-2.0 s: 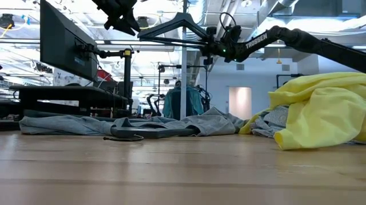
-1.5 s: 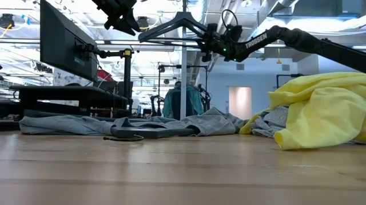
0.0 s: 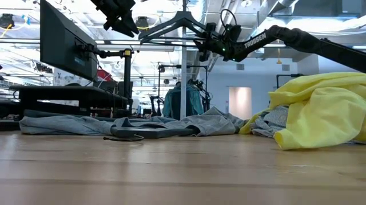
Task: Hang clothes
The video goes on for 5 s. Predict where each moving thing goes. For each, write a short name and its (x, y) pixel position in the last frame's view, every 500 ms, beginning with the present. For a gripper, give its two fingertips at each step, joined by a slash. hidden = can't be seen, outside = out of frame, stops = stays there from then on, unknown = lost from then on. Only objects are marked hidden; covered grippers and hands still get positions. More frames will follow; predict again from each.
dark grey clothes hanger: (181, 28) (178, 26) (177, 25) (178, 25) (180, 26) (180, 26) (178, 24) (175, 19) (168, 10) (153, 15) (127, 43)
robot's left gripper: (134, 36)/(138, 34) (134, 36)/(138, 34) (134, 36)/(138, 34) (135, 36)/(138, 34) (135, 36)/(138, 34) (135, 36)/(138, 34) (135, 36)/(138, 34) (135, 36)/(138, 34) (134, 35)/(138, 33) (128, 16)/(131, 13) (114, 19)/(116, 14)
robot's right gripper: (194, 34)/(193, 39) (190, 34)/(189, 39) (190, 29)/(189, 34) (186, 33)/(185, 38) (185, 32)/(184, 37) (187, 34)/(186, 39) (187, 34)/(186, 38) (184, 32)/(183, 33) (180, 23)/(180, 23) (165, 25)/(164, 26) (147, 48)/(147, 49)

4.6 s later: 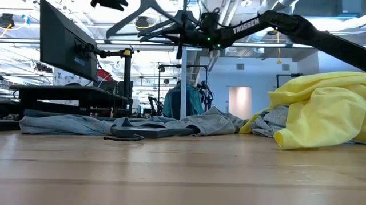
dark grey clothes hanger: (149, 17) (119, 50) (94, 85) (93, 107) (95, 110) stops
yellow shirt: (319, 110) (319, 110) (319, 110) (319, 110) (319, 110) (319, 110) (319, 110) (319, 110) (319, 108) (308, 94) (294, 87)
robot's left gripper: (124, 10)/(128, 7) (113, 19)/(115, 15) (108, 22)/(111, 18) (108, 27)/(111, 23) (140, 35)/(142, 30) (156, 58)/(157, 51) (133, 64)/(132, 58) (127, 66)/(126, 61) (129, 66)/(127, 61) (148, 61)/(149, 56) (183, 32)/(185, 26)
robot's right gripper: (161, 30)/(161, 31) (143, 53)/(143, 53) (113, 79)/(115, 82) (135, 70)/(137, 77) (216, 32)/(217, 37) (260, 60)/(262, 64) (261, 74)/(267, 79) (267, 103)/(274, 104) (273, 111)/(274, 111) (219, 33)/(219, 33) (199, 15)/(199, 15)

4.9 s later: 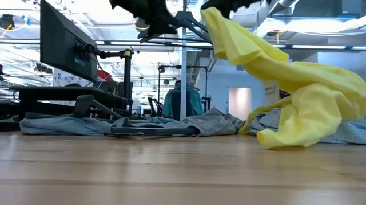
yellow shirt: (295, 87) (293, 88) (293, 85) (292, 85) (291, 86) (286, 86) (239, 88) (214, 86) (208, 85) (208, 85) (210, 74)
robot's left gripper: (178, 31)/(180, 25) (206, 36)/(208, 27) (201, 27)/(201, 15) (204, 19)/(203, 7) (208, 19)/(209, 9) (207, 20)/(207, 20) (166, 1)/(166, 1) outside outside outside outside
robot's right gripper: (201, 10)/(201, 10) (196, 16)/(196, 16) (201, 13)/(201, 13) (199, 9)/(199, 9) (198, 9)/(198, 9) (200, 7)/(200, 8) (238, 34)/(239, 39) (209, 60)/(211, 64) (200, 45)/(201, 54) (201, 58)/(204, 62) (233, 28)/(233, 28)

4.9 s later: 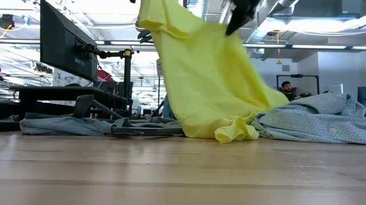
yellow shirt: (209, 74) (219, 72) (223, 68) (222, 62) (220, 58) (221, 84) (223, 114) (223, 119) stops
robot's left gripper: outside (170, 3)/(170, 3) outside outside outside (194, 22)/(194, 22) (211, 81)/(211, 81) (192, 72)/(195, 66) (161, 68)/(164, 64) (136, 85)/(139, 81) (114, 98)/(119, 96)
robot's right gripper: (228, 35)/(228, 35) (256, 20)/(256, 20) (255, 28)/(255, 28) (262, 12)/(262, 12) outside (264, 50)/(264, 50) (279, 91)/(280, 91) (263, 72)/(266, 78) (237, 53)/(240, 61) (209, 80)/(213, 88) (186, 87)/(190, 94)

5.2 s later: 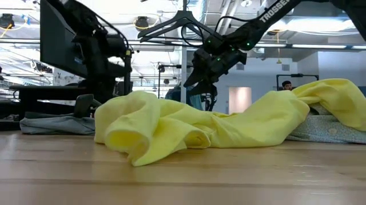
dark grey clothes hanger: (95, 110) (94, 109) (103, 96) (125, 72) (125, 71) (126, 70) (126, 72) (126, 74) (143, 70) (170, 61) (197, 52)
robot's left gripper: (104, 106)/(110, 105) (94, 126)/(97, 126) (116, 94)/(117, 94) (140, 63)/(141, 65) (143, 63)/(143, 65) (143, 64)/(143, 65) (144, 64)/(143, 66) (145, 64)/(144, 66) (144, 56)/(146, 57) (149, 51)/(153, 47) (150, 93)/(157, 87)
robot's right gripper: (184, 86)/(187, 94) (190, 91)/(194, 99) (195, 70)/(199, 79) (190, 37)/(191, 49) (178, 35)/(179, 47) (176, 42)/(180, 54) (176, 44)/(179, 55) (177, 48)/(178, 49) (189, 43)/(189, 45) (219, 29)/(220, 31) (230, 23)/(230, 24)

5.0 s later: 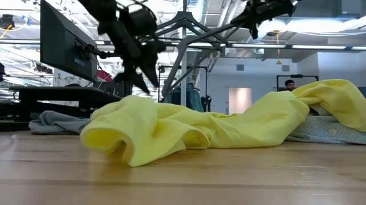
dark grey clothes hanger: (197, 52) (197, 52) (197, 52) (198, 52) (198, 52) (201, 52) (202, 50) (203, 50) (207, 44) (213, 32) (212, 24)
yellow shirt: (218, 122) (218, 122) (217, 122) (214, 122) (210, 123) (209, 123) (209, 123) (209, 123) (210, 120) (215, 111) (217, 108)
robot's left gripper: (150, 93)/(157, 87) (161, 126)/(169, 122) (188, 103)/(188, 102) (208, 101)/(208, 101) (174, 85)/(175, 84) (170, 99)/(172, 94) (172, 113)/(176, 109) (173, 128)/(176, 124) (168, 101)/(168, 101) (164, 70)/(164, 70) (168, 61)/(168, 61)
robot's right gripper: (230, 23)/(230, 24) (230, 23)/(230, 24) (230, 22)/(230, 24) (230, 23)/(230, 24) (230, 23)/(230, 25) (235, 21)/(235, 22) (235, 19)/(235, 21) (235, 19)/(235, 21) (242, 14)/(242, 15) outside/(250, 1) outside

